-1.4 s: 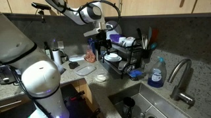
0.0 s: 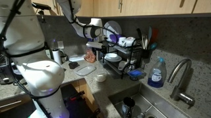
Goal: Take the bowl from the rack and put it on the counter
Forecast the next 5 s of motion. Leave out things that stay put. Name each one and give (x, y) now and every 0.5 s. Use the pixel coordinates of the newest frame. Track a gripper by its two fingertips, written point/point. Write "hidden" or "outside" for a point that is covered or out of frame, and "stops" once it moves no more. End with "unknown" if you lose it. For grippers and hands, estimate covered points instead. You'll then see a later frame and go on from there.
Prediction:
gripper: (104, 57)/(96, 55) (104, 55)/(96, 53) (103, 55)/(96, 53) (102, 53)/(95, 52) (100, 52)/(93, 53) (101, 52)/(94, 54) (102, 54)/(95, 56) (105, 56)/(98, 59) (104, 56)/(97, 58) (106, 52)/(99, 54) (104, 53)/(98, 55)

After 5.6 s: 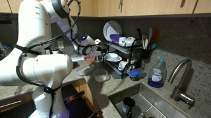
gripper: (106, 53)/(100, 55) (110, 57)/(104, 58) (112, 56)/(107, 56) (113, 57)/(107, 56) (113, 57)/(107, 57) (113, 57)/(108, 56) (116, 55)/(111, 53) (114, 56)/(110, 53) (114, 57)/(112, 53) (114, 59)/(112, 55) (113, 58)/(111, 55)

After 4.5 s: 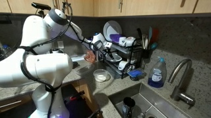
small white bowl: (113, 56) (113, 56) (112, 56) (112, 56) (114, 57) (115, 57) (116, 57) (118, 57) (119, 58) (117, 56) (114, 54)
gripper: (114, 59)/(112, 55) (113, 58)/(111, 55) (113, 58)/(112, 56) (113, 57)/(113, 56) (113, 56)/(113, 56) (117, 57)/(117, 57) (119, 57)/(119, 56) (119, 57)/(119, 56) (120, 57)/(120, 57) (118, 58)/(118, 57) (114, 55)/(114, 55)

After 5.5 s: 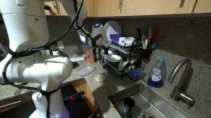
small white bowl: (107, 54) (100, 57) (96, 59) (93, 61) (92, 63) (92, 64) (93, 65) (93, 66) (94, 68) (96, 70) (99, 71)
clear round plastic container: (101, 76) (101, 76) (101, 76) (101, 76) (101, 76) (101, 76) (101, 76) (101, 76) (101, 76) (103, 78) (104, 79)
gripper: (108, 54)/(108, 54) (103, 58)/(103, 57) (96, 58)/(96, 57) (95, 61)/(95, 60) (94, 63)/(94, 62) (95, 64)/(95, 63) (95, 64)/(95, 64) (95, 66)/(95, 66) (95, 68)/(95, 67) (98, 71)/(98, 70) (102, 73)/(102, 73)

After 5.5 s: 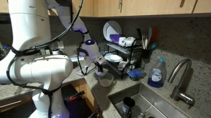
small white bowl: (102, 72) (102, 70) (103, 69) (103, 68) (102, 68) (98, 70) (97, 71) (96, 71) (96, 72) stops
gripper: (103, 72)/(103, 72) (105, 68)/(105, 67) (105, 68)/(105, 68) (105, 69)/(105, 68) (103, 68)/(103, 68) (99, 71)/(99, 70) (100, 72)/(100, 71) (98, 73)/(98, 73) (98, 74)/(98, 73) stops

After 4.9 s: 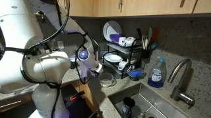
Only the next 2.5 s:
gripper: (98, 74)/(98, 74) (99, 76)/(98, 71) (100, 76)/(98, 68) (101, 73)/(99, 65) stops

